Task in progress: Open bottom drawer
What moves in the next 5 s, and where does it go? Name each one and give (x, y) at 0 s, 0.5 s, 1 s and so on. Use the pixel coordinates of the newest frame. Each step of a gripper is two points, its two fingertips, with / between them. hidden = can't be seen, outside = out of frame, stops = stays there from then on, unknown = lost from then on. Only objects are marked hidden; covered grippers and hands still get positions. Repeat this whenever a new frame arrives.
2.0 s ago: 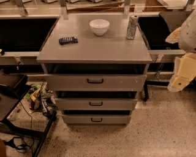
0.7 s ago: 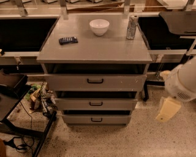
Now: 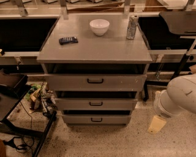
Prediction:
robot gripper with yellow fingers: (156, 93)/(151, 132) (149, 93)/(143, 131) (138, 100)/(132, 134) (130, 106)/(124, 137) (128, 107)/(123, 137) (125, 113)/(122, 142) (123, 117)/(122, 144) (120, 118)/(119, 144) (119, 117)/(117, 143) (117, 115)/(116, 139) (116, 115)/(115, 137)

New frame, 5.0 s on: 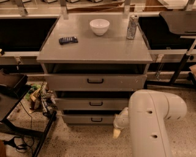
gray drawer with black handle: (96, 117) (96, 117) (96, 117) (96, 118) (96, 118) (96, 119) (96, 120) (96, 120) (96, 121) stops
robot gripper with yellow fingers: (116, 115)/(115, 137) (116, 114)/(114, 136) (116, 114)/(114, 135) (115, 116)/(113, 132) (115, 118)/(113, 130) (115, 120)/(113, 128) (115, 121)/(114, 125) (115, 122)/(114, 125) (115, 124)/(115, 128) (116, 125)/(115, 129) (117, 127)/(116, 130)

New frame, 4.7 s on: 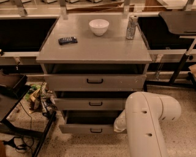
gray drawer with black handle: (96, 123) (96, 123) (96, 123) (96, 124) (96, 124) (96, 124) (96, 124) (96, 124) (96, 124) (96, 125) (96, 127)
robot gripper with yellow fingers: (116, 126)/(115, 130) (117, 127)/(116, 131) (117, 128)/(117, 132) (117, 129)/(117, 132) (117, 129)/(117, 132) (118, 127)/(117, 135) (118, 123)/(117, 141) (118, 121)/(116, 146) (117, 125)/(115, 148) (117, 129)/(115, 149) (118, 134)/(116, 144)

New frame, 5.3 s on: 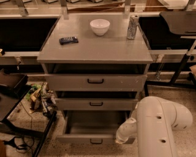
gray drawer with black handle: (96, 128) (96, 129) (96, 130) (96, 131) (96, 131) (96, 132) (96, 132) stops
robot gripper with yellow fingers: (118, 137)/(117, 141) (119, 140)/(118, 144) (119, 142)/(119, 146) (120, 144)/(120, 148) (120, 145)/(120, 149) (120, 146)/(120, 150) (120, 147)/(120, 151) (121, 147)/(121, 152) (121, 148)/(121, 153) (121, 149)/(121, 153) (121, 146)/(121, 155)

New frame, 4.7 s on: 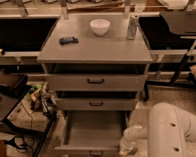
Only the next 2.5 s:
robot gripper with yellow fingers: (121, 149)/(121, 153) (121, 145)/(122, 156) (121, 141)/(122, 156) (119, 138)/(123, 156) (124, 141)/(129, 156) (129, 144)/(135, 156)

